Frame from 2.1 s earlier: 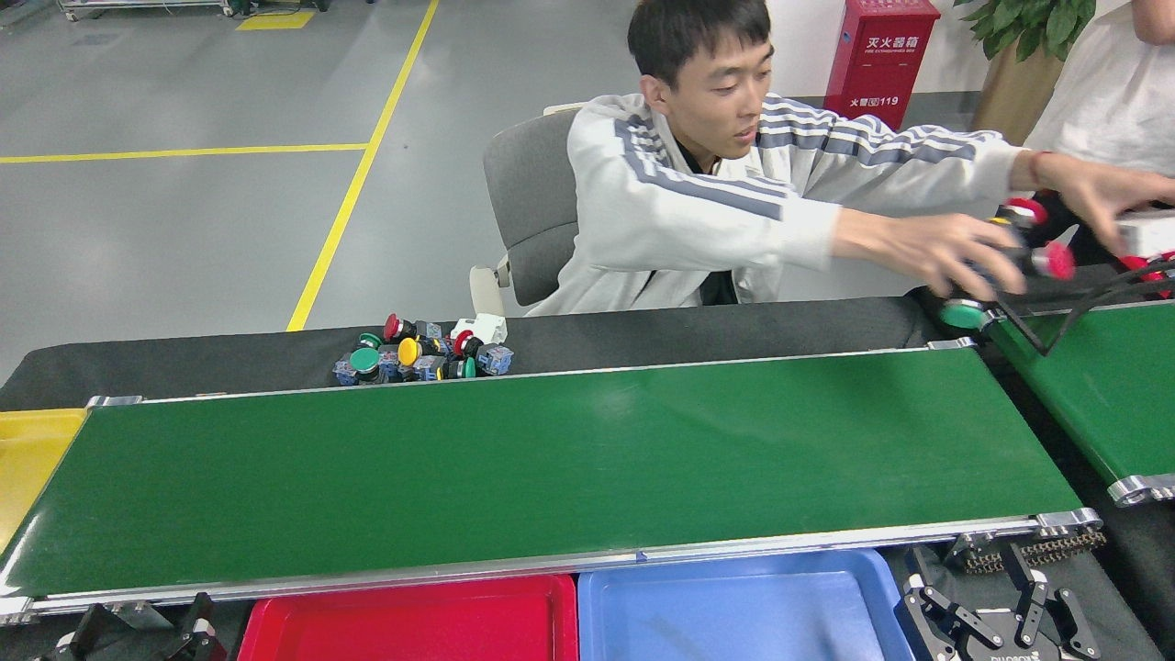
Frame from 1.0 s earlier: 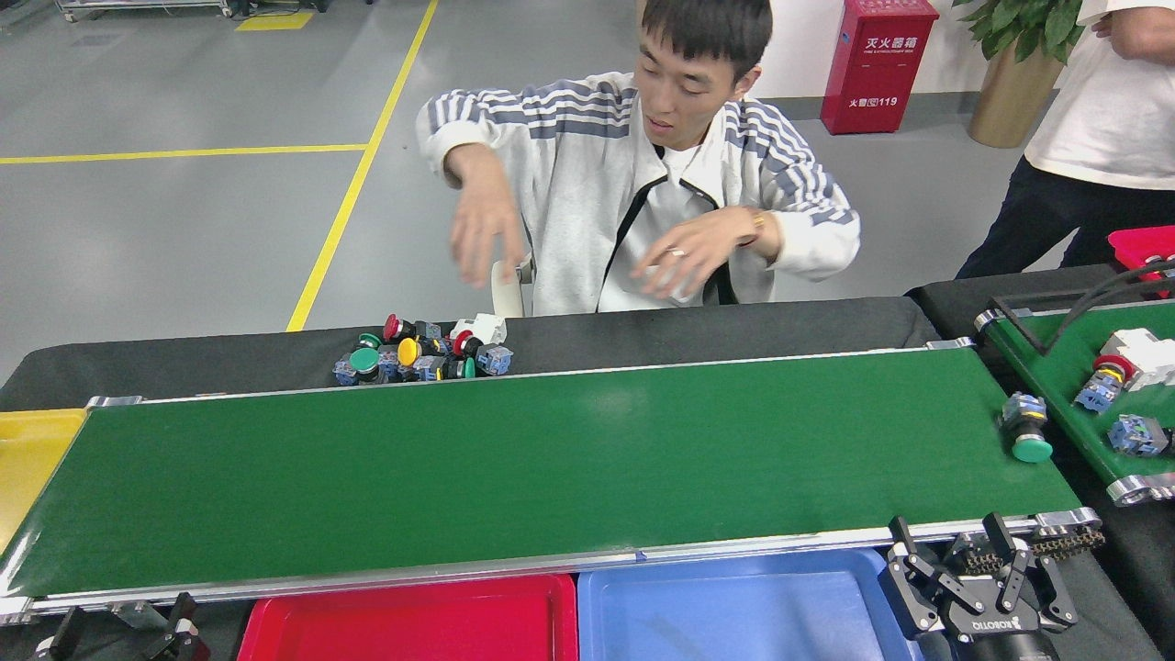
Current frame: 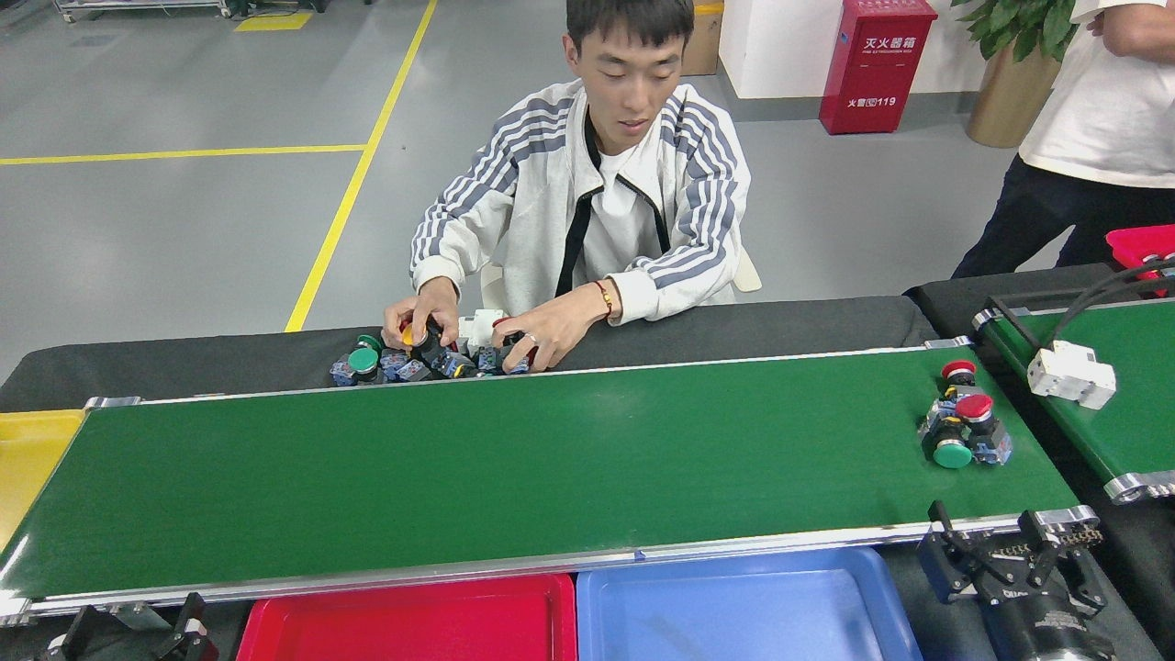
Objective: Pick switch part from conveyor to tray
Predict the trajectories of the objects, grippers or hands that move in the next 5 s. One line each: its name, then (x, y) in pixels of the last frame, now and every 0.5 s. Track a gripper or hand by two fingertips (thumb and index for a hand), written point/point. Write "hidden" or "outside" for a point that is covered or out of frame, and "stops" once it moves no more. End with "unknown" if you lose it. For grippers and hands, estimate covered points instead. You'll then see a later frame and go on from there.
green push-button switch: (946, 439) (915, 441) (878, 444) (826, 437) (794, 432) (594, 529) (426, 635) hidden hidden hidden hidden
red push-button switch: (982, 430) (951, 431) (910, 428) (864, 430) (826, 423) (758, 432) hidden hidden hidden hidden hidden
red push-button switch: (958, 387) (930, 391) (896, 395) (866, 397) (832, 399) (804, 405) (774, 409) (736, 410) (709, 413) (674, 414) (630, 416)
white circuit breaker: (1070, 375) (1035, 388) (975, 410) (945, 415) (909, 417) (879, 422) (850, 426) (811, 426) (782, 429) (743, 432) (737, 432)
red push-button switch: (437, 354) (492, 263) hidden (1097, 399) (1030, 450) (1003, 459) (974, 466) (936, 467) (907, 471) (868, 472) (825, 473)
yellow push-button switch: (422, 342) (507, 251) (1168, 347) (1149, 404) (1093, 404) (1038, 450) (1015, 456) (974, 455) (946, 459) (908, 461) (863, 461)
red push-button switch: (514, 353) (729, 283) hidden (1171, 373) (1144, 386) (1120, 407) (1080, 436) (1017, 451) (990, 456) (952, 458) (907, 456)
red push-button switch: (496, 358) (744, 261) hidden (1132, 364) (1097, 366) (1069, 385) (1039, 402) (1009, 409) (985, 414) (949, 416) (905, 414)
green push-button switch: (380, 354) (380, 354) (382, 354) (387, 351) (387, 351) (397, 331) (664, 308) (1103, 336) (1146, 415) (1102, 439) (1031, 460)
green push-button switch: (395, 356) (395, 349) (397, 349) (402, 347) (402, 347) (412, 323) (674, 289) (1104, 312) (1148, 390) (1099, 400) (1033, 422)
white circuit breaker: (481, 332) (483, 332) (485, 332) (490, 332) (490, 332) (518, 323) (551, 312) hidden (1162, 365) (1130, 372) (1088, 379)
green push-button switch: (472, 365) (481, 364) (483, 364) (488, 364) (488, 363) (523, 350) (564, 336) hidden hidden (1155, 355) (1124, 364)
green push-button switch: (364, 365) (365, 365) (368, 365) (373, 364) (373, 364) (379, 366) (385, 364) (380, 365) (386, 364) (386, 363) (467, 312)
yellow push-button switch: (413, 371) (413, 371) (415, 371) (420, 369) (420, 369) (428, 368) (434, 368) (430, 369) (435, 367) (434, 367) (510, 312)
hand on the left: (446, 343)/(417, 342) (530, 247)/(495, 271) (1169, 313)/(1171, 356) (1130, 270)/(1126, 303) (497, 269)/(459, 293) (437, 325)/(390, 335) (691, 292)/(671, 323) (1119, 299)/(1123, 353) (1008, 322)/(994, 369) (506, 330)/(465, 346) (516, 317)/(486, 334)
hand on the right: (503, 327)/(494, 343) (746, 260)/(765, 294) (1141, 287)/(1171, 302) (1118, 244)/(1166, 255) (615, 261)/(596, 279) (496, 316)/(493, 353) (766, 291)/(779, 324) (1155, 274)/(1172, 296) (1072, 282)/(1081, 296) (765, 277)/(777, 293) (699, 311)/(705, 327)
robot's left gripper: (95, 611)/(193, 599) (96, 610)/(194, 598) (101, 605)/(197, 592) (102, 602)/(198, 590) (94, 600)/(191, 588) (95, 601)/(192, 590) (87, 597)/(184, 585) (79, 594)/(177, 584) (80, 590)/(179, 580) (79, 586)/(177, 575) (69, 590)/(169, 578)
robot's right gripper: (1018, 514)/(937, 506) (983, 473)/(907, 469) (930, 460)/(858, 462) (846, 437)/(817, 440) (805, 431)/(805, 432) (622, 521)/(577, 592) (736, 511)/(677, 542) (918, 522)/(841, 515) (832, 452)/(759, 460) (742, 432)/(709, 437) (721, 394)/(720, 394)

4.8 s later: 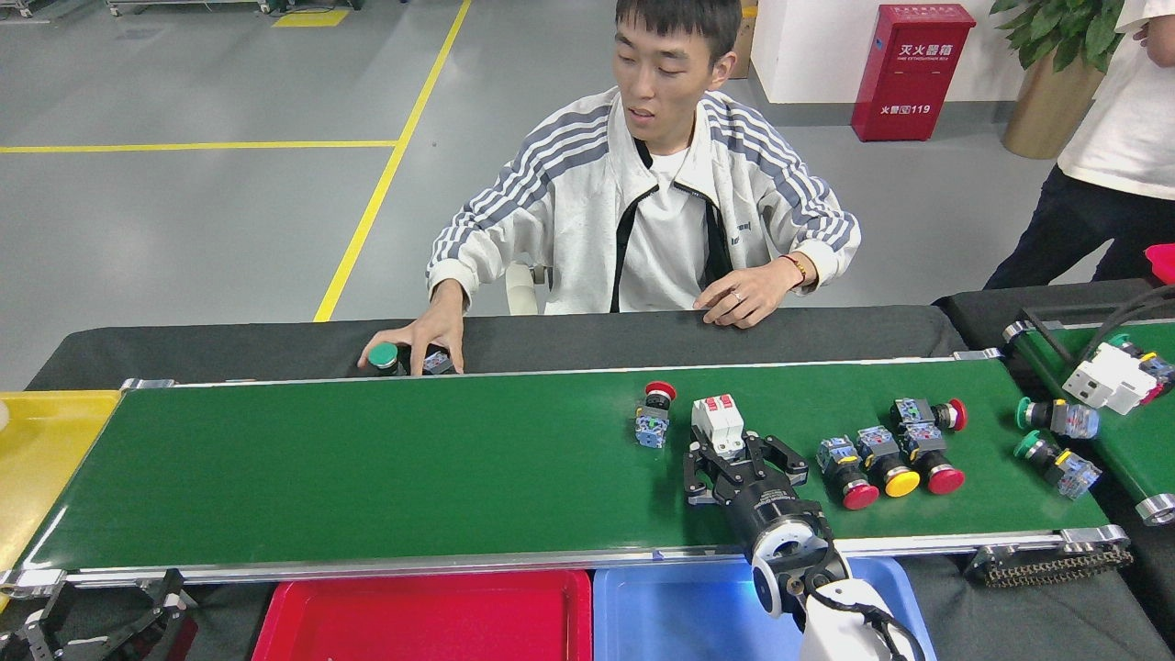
red push-button switch: (654, 415) (604, 417) (542, 421) (494, 424) (459, 428) (459, 438) (480, 564) (490, 648) hidden hidden hidden
white circuit breaker: (718, 432) (756, 438) (725, 656) hidden hidden hidden hidden hidden hidden hidden hidden
red push-button switch: (846, 472) (800, 474) (731, 467) (683, 469) (645, 472) (620, 476) (610, 480) (584, 482) (542, 483) (485, 488) (433, 493)
yellow push-button switch: (887, 461) (837, 461) (770, 452) (722, 454) (686, 457) (663, 446) (662, 431) (609, 436) (491, 580) (441, 655) (437, 659)
red push-button switch: (931, 459) (879, 453) (814, 446) (766, 446) (730, 450) (707, 455) (702, 450) (650, 454) (553, 542) (511, 606) (506, 619)
red push-button switch: (929, 417) (877, 411) (812, 406) (768, 404) (733, 408) (712, 413) (711, 410) (695, 408) (663, 408) (609, 410) (560, 414)
green push-button switch: (1057, 463) (1000, 457) (931, 444) (883, 443) (847, 447) (827, 456) (823, 471) (798, 477) (759, 477) (703, 477) (652, 479)
green push-button switch: (1057, 417) (1006, 427) (937, 417) (889, 415) (853, 419) (834, 428) (833, 443) (811, 450) (773, 450) (718, 449) (668, 450)
white circuit breaker: (1111, 378) (1062, 380) (979, 386) (929, 391) (895, 395) (879, 403) (882, 419) (864, 426) (828, 426) (774, 424) (724, 424)
green push-button switch: (1142, 364) (1103, 365) (1039, 359) (1005, 383) (978, 412) (962, 424) (966, 445) (948, 455) (911, 455) (854, 451) (803, 449)
green push-button switch: (386, 362) (571, 263) (1150, 332) (1099, 388) (1053, 401) (1040, 468) (1045, 514) (1027, 528) (989, 530) (930, 523) (875, 520)
yellow push-button switch: (433, 365) (608, 256) (1129, 296) (1065, 329) (1022, 335) (1004, 363) (1012, 389) (997, 398) (962, 398) (904, 392) (854, 390)
hand on the left: (459, 369)/(415, 375) (594, 264)/(577, 294) (1122, 290)/(1101, 344) (783, 236)/(776, 253) (505, 321)/(487, 330) (509, 320)/(491, 329) (540, 317)/(521, 326) (550, 315)/(532, 324) (561, 310)/(545, 322) (578, 306)/(565, 321) (561, 294)/(548, 309)
hand on the right: (698, 305)/(705, 321) (701, 318)/(704, 332) (675, 316)/(680, 330) (667, 313)/(674, 328) (693, 285)/(712, 299) (681, 282)/(697, 299) (707, 289)/(721, 307) (723, 291)/(738, 310) (721, 280)/(734, 300) (679, 230)/(691, 247) outside
robot's left gripper: (76, 586)/(175, 575) (60, 595)/(160, 581) (254, 476)/(336, 491) (422, 441)/(494, 459) (417, 430)/(486, 441) (457, 433)/(458, 433) (468, 533)/(517, 581) (325, 554)/(400, 576) (186, 571)/(274, 569) (350, 506)/(427, 523) (383, 493)/(459, 503)
robot's right gripper: (715, 427)/(714, 428) (756, 458)/(745, 465) (808, 523)/(750, 561) (828, 515)/(753, 522) (764, 485)/(691, 497) (743, 464)/(671, 476) (700, 450)/(695, 450) (681, 427)/(679, 428) (555, 553)/(493, 625) (702, 507)/(627, 538) (789, 536)/(708, 544)

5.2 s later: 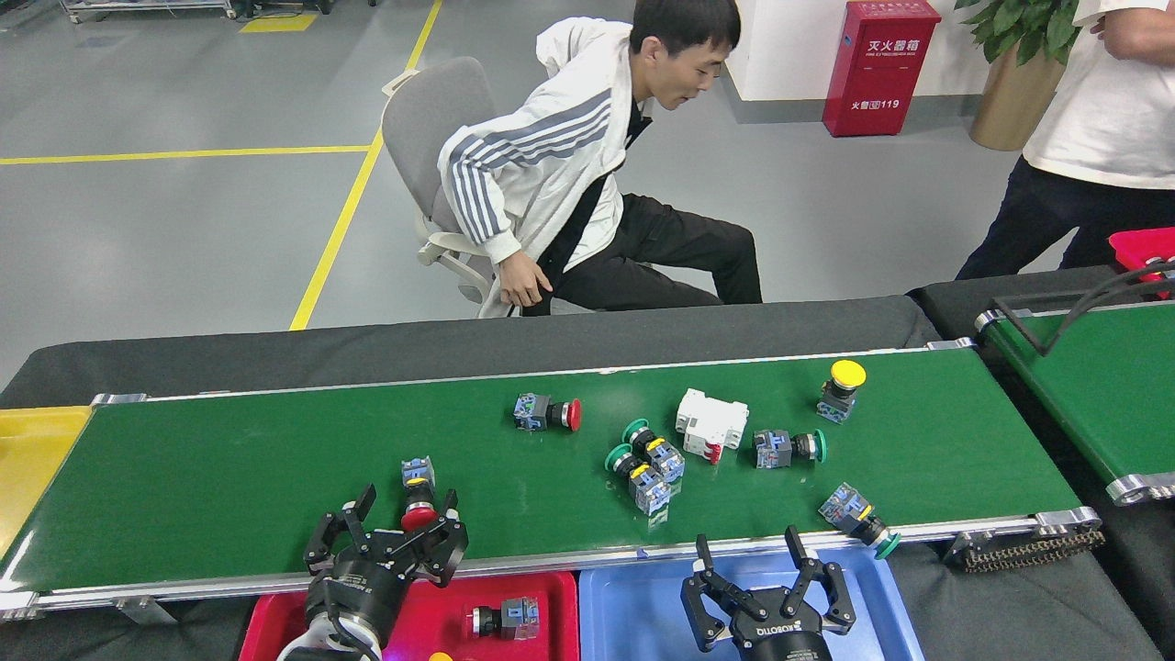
red push-button switch: (419, 494) (393, 500) (439, 627) (456, 613) (450, 615) (397, 634) hidden hidden hidden hidden (352, 652)
yellow push-button switch: (437, 659) (448, 658) (477, 656) (489, 656) (485, 657) hidden hidden hidden hidden hidden hidden
red push-button switch: (505, 619) (517, 616) (541, 610) (573, 603) (566, 604) (536, 607) (506, 615) (494, 617) (487, 617) (480, 619) (505, 613)
red push-button switch: (547, 415) (527, 413) (527, 408) (535, 399) (492, 398) (409, 411) (318, 432) (267, 442) (213, 441) (183, 446) (254, 432)
green push-button switch: (637, 479) (614, 482) (606, 479) (608, 445) (544, 490) (466, 581) (411, 632) (400, 635) (393, 639) (388, 642) (411, 632)
green push-button switch: (654, 452) (631, 453) (614, 443) (601, 408) (576, 393) (495, 399) (406, 413) (357, 422) (308, 428) (264, 436) (292, 417)
white circuit breaker: (711, 424) (691, 427) (688, 431) (697, 428) (654, 428) (572, 428) (487, 435) (438, 442) (389, 450) (343, 457) (340, 448)
green push-button switch: (789, 450) (768, 456) (764, 464) (767, 471) (718, 468) (636, 463) (551, 465) (502, 472) (453, 477) (407, 485) (399, 479)
green push-button switch: (859, 520) (835, 529) (826, 543) (823, 557) (770, 551) (685, 538) (608, 538) (557, 543) (506, 551) (458, 558) (443, 556)
yellow push-button switch: (841, 391) (823, 397) (824, 409) (836, 421) (788, 417) (702, 408) (616, 404) (568, 408) (521, 413) (477, 419) (472, 417)
hand on the left: (549, 288)/(536, 303) (613, 267)/(604, 280) (737, 277)/(728, 288) (898, 310)/(890, 328) (865, 298)/(856, 315) (814, 291)/(805, 308) (764, 283)/(754, 299) (755, 277)/(746, 294) (742, 274)/(732, 290) (732, 272)/(723, 290) (765, 275)/(756, 294)
hand on the right: outside outside outside outside outside (797, 196)/(806, 209) (754, 193)/(763, 207) (733, 191)/(744, 206) (718, 191)/(729, 206) (706, 189)/(717, 204) (743, 193)/(754, 209)
robot's left gripper: (377, 487)/(451, 494) (390, 487)/(392, 487) (403, 601)/(464, 655) (324, 532)/(399, 560) (268, 525)/(348, 542) (300, 488)/(377, 507) (300, 450)/(374, 460) (243, 447)/(318, 445) (195, 447)/(271, 435) (182, 440)/(192, 437) (270, 425)/(280, 426)
robot's right gripper: (787, 532)/(705, 540) (699, 491)/(626, 521) (641, 463)/(573, 492) (610, 437)/(609, 437) (553, 475)/(541, 485) (578, 487)/(513, 545) (895, 483)/(811, 483) (962, 520)/(880, 530) (946, 528)/(868, 544) stops

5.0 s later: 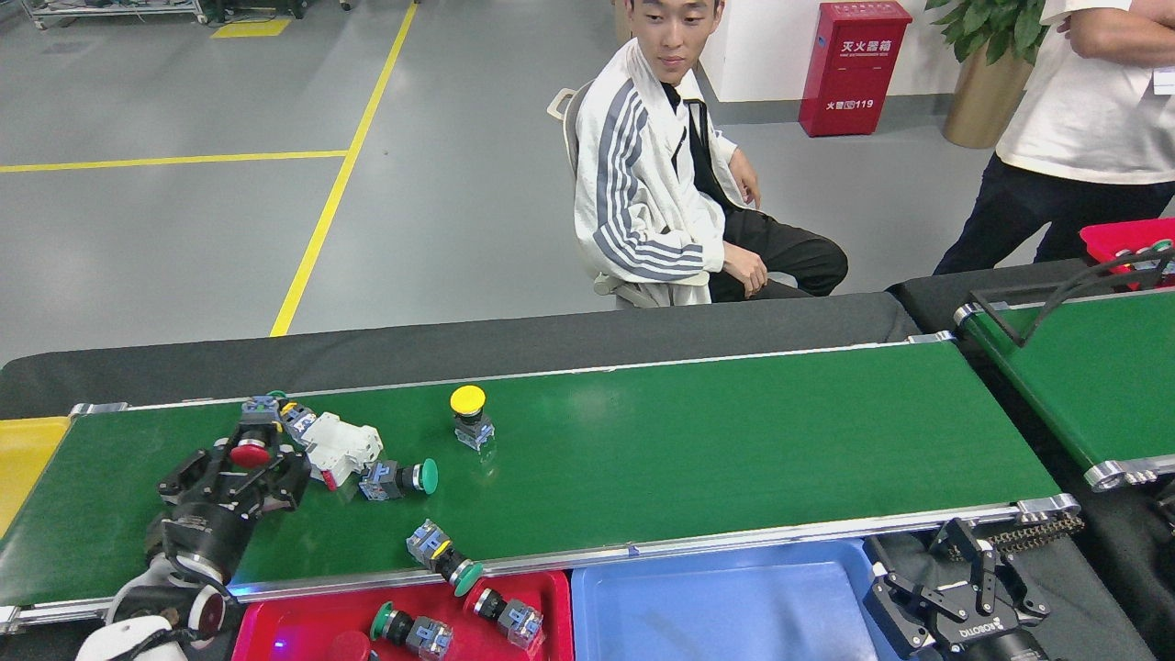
red push-button switch: (352, 652) (388, 646) (388, 643) (381, 646) (374, 650) (363, 653) (362, 654) (366, 652) (369, 653) (369, 656) hidden
red push-button switch: (505, 613) (537, 610) (557, 613) (558, 616) (552, 618) (543, 619) (542, 619) (546, 617) stops
red push-button switch: (255, 432) (403, 539) (501, 611) (528, 638) (520, 640) (513, 642) (512, 643) (516, 641) stops
green push-button switch: (411, 632) (445, 622) (451, 624) (441, 628) (432, 631) (425, 633) (424, 633) (428, 632) (432, 633) (441, 637) (444, 636)
green push-button switch: (292, 417) (301, 398) (281, 394) (237, 397) (189, 402) (140, 408) (101, 411) (61, 440) (24, 481) hidden hidden
white circuit breaker: (340, 448) (345, 433) (323, 429) (277, 433) (230, 440) (181, 448) (139, 451) (110, 447) (74, 452) (40, 469) (44, 467)
green push-button switch: (398, 479) (398, 468) (374, 463) (327, 467) (279, 473) (229, 480) (186, 479) (230, 508) (338, 597) (364, 621) (367, 619)
green push-button switch: (443, 556) (431, 543) (447, 575) (483, 595) (488, 600) (481, 603) (479, 604) (484, 602) stops
yellow push-button switch: (472, 417) (475, 411) (452, 410) (408, 413) (362, 418) (313, 425) (272, 428) (241, 425) (205, 424) (168, 424) (137, 423)
hand on the left: (766, 275)/(756, 294) (818, 281)/(809, 300) (831, 286)/(822, 304) (824, 284)/(815, 302) (811, 281)/(802, 300) (799, 279)/(790, 298) (795, 279)/(786, 297) (802, 281)/(793, 299) (806, 281)/(797, 299) stops
hand on the right: (744, 193)/(755, 209) (800, 198)/(811, 215) (816, 202)/(827, 219) (809, 200)/(820, 217) (793, 197)/(804, 213) (780, 195)/(792, 211) (777, 195)/(788, 211) (785, 196)/(796, 213) (788, 196)/(799, 213) (791, 196)/(802, 213) (797, 193)/(811, 210)
robot's left gripper: (271, 425)/(281, 426) (388, 523)/(434, 559) (374, 565)/(438, 615) (213, 562)/(296, 572) (165, 543)/(250, 543) (161, 490)/(240, 484) (175, 472)/(213, 466) (213, 471)/(217, 471) (311, 596)/(377, 632) (158, 578)/(241, 579) (135, 582)/(223, 582)
robot's right gripper: (948, 523)/(870, 540) (990, 524)/(908, 536) (1004, 534)/(921, 544) (998, 537)/(915, 546) (994, 537)/(912, 547) (992, 537)/(910, 547) (985, 538)/(904, 549) stops

